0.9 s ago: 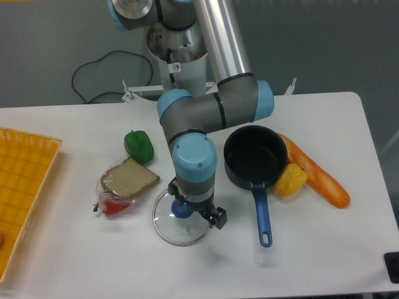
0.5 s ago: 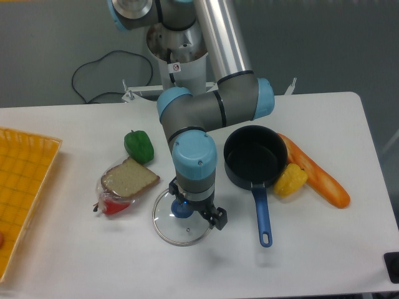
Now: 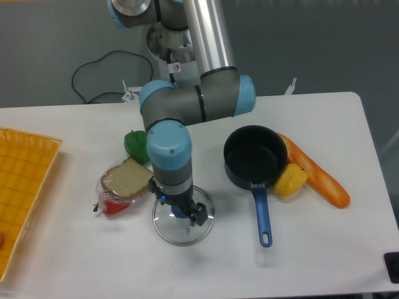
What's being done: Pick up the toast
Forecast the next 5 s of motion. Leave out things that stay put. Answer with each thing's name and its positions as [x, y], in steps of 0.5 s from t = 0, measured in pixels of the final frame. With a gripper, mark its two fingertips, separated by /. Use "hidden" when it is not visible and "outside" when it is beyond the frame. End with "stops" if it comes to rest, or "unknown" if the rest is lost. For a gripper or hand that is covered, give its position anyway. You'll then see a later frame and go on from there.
toast slice in clear plastic bag: [129, 178] [129, 178] [129, 178] [129, 178] [129, 178] [131, 175] [134, 170] [134, 170] [135, 170] [136, 170] [139, 174]
green bell pepper: [139, 146] [139, 146] [139, 146] [139, 146] [139, 146] [142, 144] [147, 139] stops
gripper: [197, 223]/[170, 202] [165, 219]/[135, 202] [140, 213]/[112, 196] [120, 210]/[92, 191] [116, 208]/[90, 190] [111, 206]/[94, 194] [103, 202]/[99, 199] [100, 201]/[100, 200] [97, 201]/[97, 201] [101, 197]/[101, 197] [104, 192]/[104, 192]

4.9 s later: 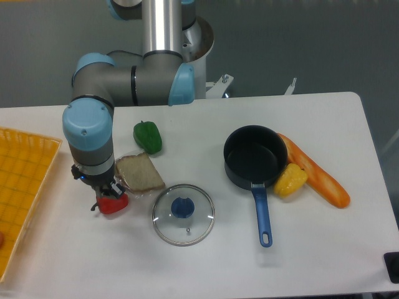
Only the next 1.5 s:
toast slice in clear plastic bag: [139, 173] [139, 176] [146, 175] [148, 170]
gripper: [104, 192]/[104, 192] [108, 188]/[108, 188] [117, 173]/[117, 173] [117, 158]/[117, 158]

